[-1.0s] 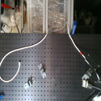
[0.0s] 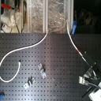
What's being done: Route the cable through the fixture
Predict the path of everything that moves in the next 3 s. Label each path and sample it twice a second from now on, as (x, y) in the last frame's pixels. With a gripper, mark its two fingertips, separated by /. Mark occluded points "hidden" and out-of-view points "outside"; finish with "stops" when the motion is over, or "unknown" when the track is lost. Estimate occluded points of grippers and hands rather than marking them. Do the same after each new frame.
robot's right gripper: (93, 48)/(94, 47) (90, 46)/(90, 46) (88, 44)/(89, 44) (85, 44)/(86, 44) (85, 43)/(86, 42) (82, 43)/(83, 42) (82, 41)/(83, 41)

